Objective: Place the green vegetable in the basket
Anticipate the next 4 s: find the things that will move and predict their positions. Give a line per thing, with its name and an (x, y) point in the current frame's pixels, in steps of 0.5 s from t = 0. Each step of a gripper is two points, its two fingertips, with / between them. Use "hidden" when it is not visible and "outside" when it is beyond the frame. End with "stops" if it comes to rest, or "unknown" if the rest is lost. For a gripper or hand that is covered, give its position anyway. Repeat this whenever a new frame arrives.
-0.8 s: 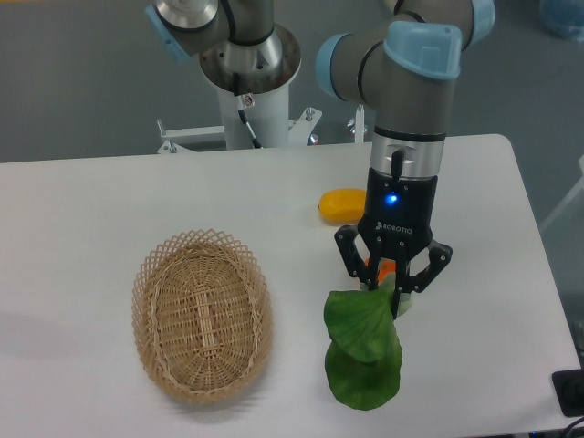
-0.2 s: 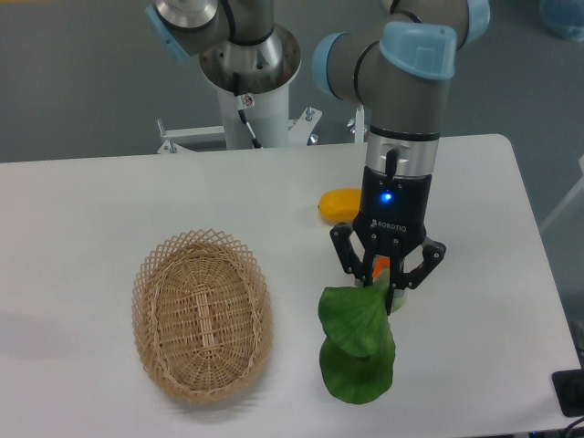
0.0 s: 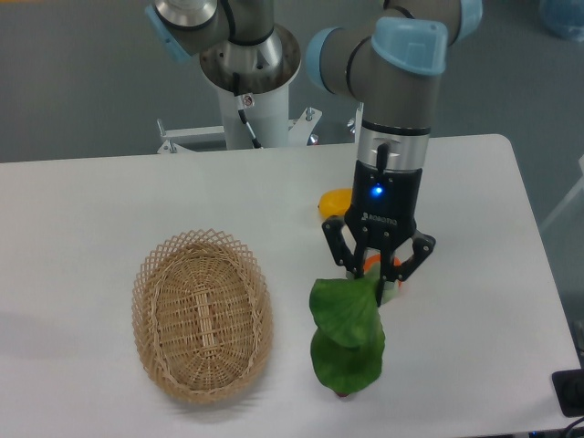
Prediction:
green bok choy: (350, 329) (279, 318) (211, 325) (189, 327) (192, 327) stops
gripper: (375, 306)/(359, 302) (311, 289)/(299, 284) (237, 297)/(226, 292) (215, 304)/(206, 298) (219, 304)/(206, 297) (233, 308)/(194, 285) (278, 316)/(232, 298) (347, 287)/(297, 266) (431, 242)/(377, 215)

